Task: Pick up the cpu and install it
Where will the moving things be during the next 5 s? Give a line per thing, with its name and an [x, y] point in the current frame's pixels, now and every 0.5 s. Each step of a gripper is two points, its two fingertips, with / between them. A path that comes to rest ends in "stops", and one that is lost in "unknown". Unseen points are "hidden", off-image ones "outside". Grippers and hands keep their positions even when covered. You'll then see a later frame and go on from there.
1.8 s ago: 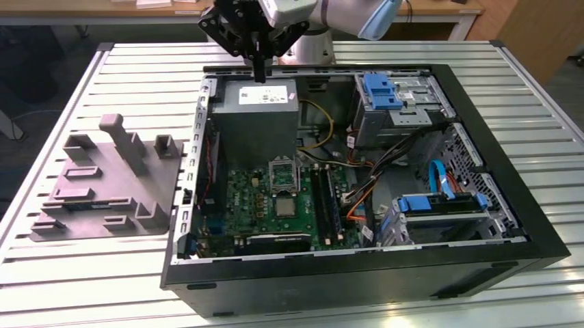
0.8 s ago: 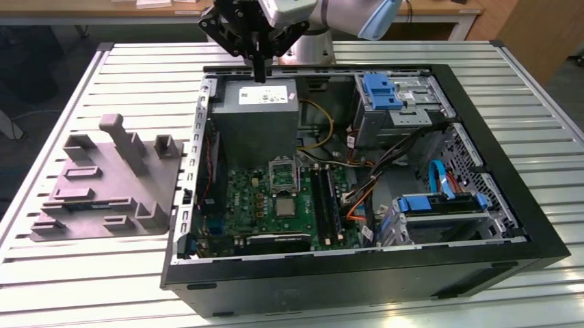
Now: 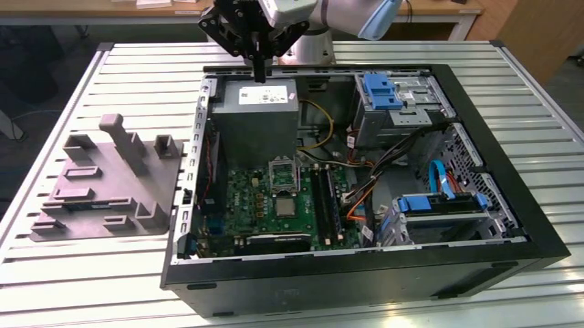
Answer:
gripper: [262, 83]/[262, 83] [262, 84]/[262, 84] [263, 86]/[262, 86] [262, 88]/[262, 88] [263, 93]/[262, 93] [264, 98]/[263, 98] [269, 102]/[269, 102] [272, 106]/[272, 106] [273, 109]/[272, 109] [274, 114]/[273, 114] [274, 117]/[273, 117]

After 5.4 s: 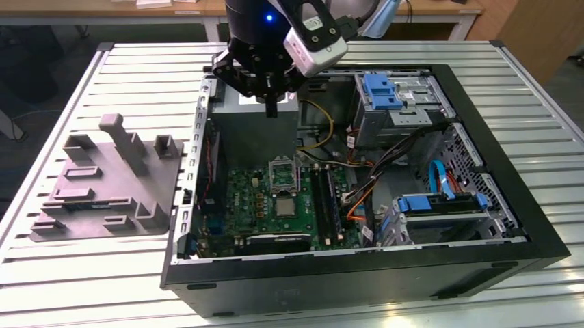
gripper: [274, 117]/[273, 117] [274, 117]/[273, 117] [274, 119]/[274, 119] [277, 121]/[277, 122] [285, 124]/[284, 124] [285, 126]/[284, 126] [284, 129]/[284, 129] [284, 132]/[284, 132] stops

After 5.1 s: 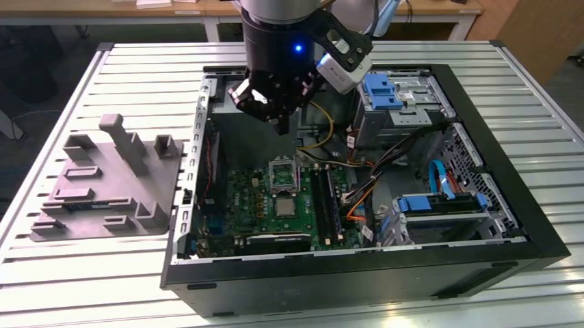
gripper: [284, 134]/[283, 134] [284, 134]/[283, 134] [285, 134]/[284, 134] [292, 133]/[292, 133] [292, 135]/[291, 135] [291, 138]/[291, 138] [291, 140]/[290, 140] [294, 141]/[294, 141] [295, 143]/[295, 143] [296, 148]/[296, 148] [297, 150]/[296, 150]

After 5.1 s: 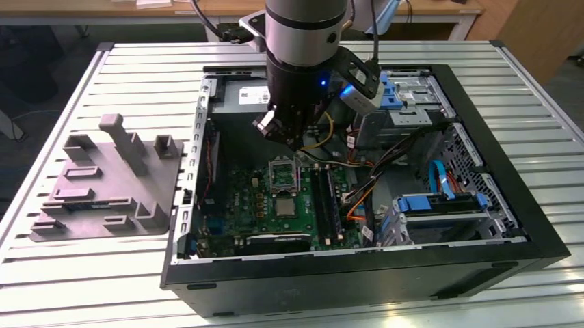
gripper: [297, 150]/[296, 150] [297, 150]/[296, 150] [297, 150]/[296, 150] [298, 152]/[298, 152] [299, 153]/[299, 153] [299, 152]/[299, 152] [301, 155]/[300, 155] [302, 158]/[302, 158] stops

